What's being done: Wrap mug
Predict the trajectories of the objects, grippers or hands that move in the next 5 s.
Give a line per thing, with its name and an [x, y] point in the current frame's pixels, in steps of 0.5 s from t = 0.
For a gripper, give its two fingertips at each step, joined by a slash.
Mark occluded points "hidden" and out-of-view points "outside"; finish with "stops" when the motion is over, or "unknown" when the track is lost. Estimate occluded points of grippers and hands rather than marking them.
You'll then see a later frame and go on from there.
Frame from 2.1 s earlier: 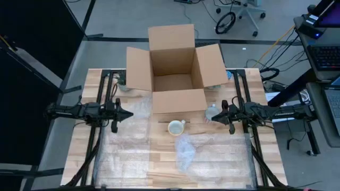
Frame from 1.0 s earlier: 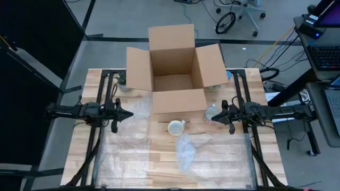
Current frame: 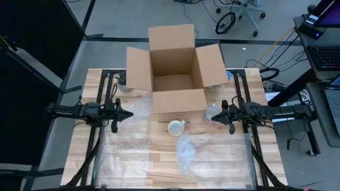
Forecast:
right gripper: [211, 118]/[211, 119] [211, 118]/[211, 119] [211, 118]/[211, 119] [211, 118]/[211, 119] [211, 118]/[211, 119] [211, 118]/[211, 119] [211, 118]/[211, 119] [211, 118]/[211, 119] [211, 118]/[211, 119] [211, 116]/[212, 121] [210, 110]/[211, 118]

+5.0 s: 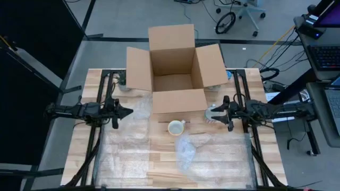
right gripper: [210, 110]/[211, 118] [210, 107]/[210, 115] [209, 112]/[209, 119] [210, 114]/[209, 121] [211, 114]/[210, 121] [211, 117]/[211, 121] [212, 128]/[211, 131] [208, 147]/[209, 149] [204, 155]/[205, 157] stops

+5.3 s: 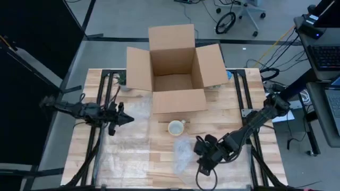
left gripper: [134, 119]/[134, 120] [145, 134]/[144, 135] [153, 149]/[152, 150] [154, 150]/[154, 155] [167, 151]/[168, 156] [175, 151]/[176, 156] [175, 152]/[175, 155] [174, 153]/[174, 154] [169, 151]/[169, 152] [163, 148]/[163, 150] [156, 146]/[156, 147]
right gripper: [201, 154]/[204, 160] [202, 157]/[199, 164] [206, 162]/[203, 170] [206, 162]/[202, 171] [204, 162]/[201, 170] [204, 162]/[200, 170] [204, 162]/[201, 171] [204, 163]/[201, 171] [195, 159]/[193, 168] [185, 153]/[183, 163] [177, 147]/[175, 157]

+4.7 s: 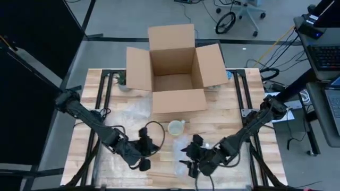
left gripper: [160, 147]/[160, 149] [152, 144]/[152, 145] [153, 144]/[153, 145] [153, 144]/[153, 145] [153, 144]/[153, 145] [153, 144]/[153, 145] [154, 144]/[154, 145] [156, 145]/[156, 146] [159, 147]/[159, 148] [165, 145]/[165, 147] [177, 146]/[177, 147]
right gripper: [181, 151]/[179, 161] [175, 145]/[172, 154] [177, 145]/[174, 152] [180, 149]/[178, 152] [185, 146]/[183, 152] [180, 143]/[177, 150] [179, 146]/[178, 148] [190, 153]/[189, 155] [200, 160]/[200, 161] [209, 163]/[209, 164] [214, 162]/[213, 165]

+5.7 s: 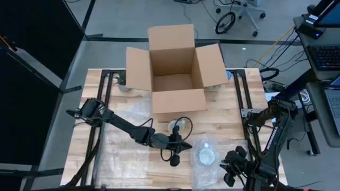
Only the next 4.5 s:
right gripper: [221, 161]/[219, 166] [226, 161]/[223, 169] [226, 161]/[224, 169] [225, 158]/[222, 167] [228, 157]/[224, 167] [229, 157]/[225, 167] [227, 155]/[224, 165] [227, 156]/[224, 167] [235, 159]/[231, 170] [242, 159]/[239, 169]

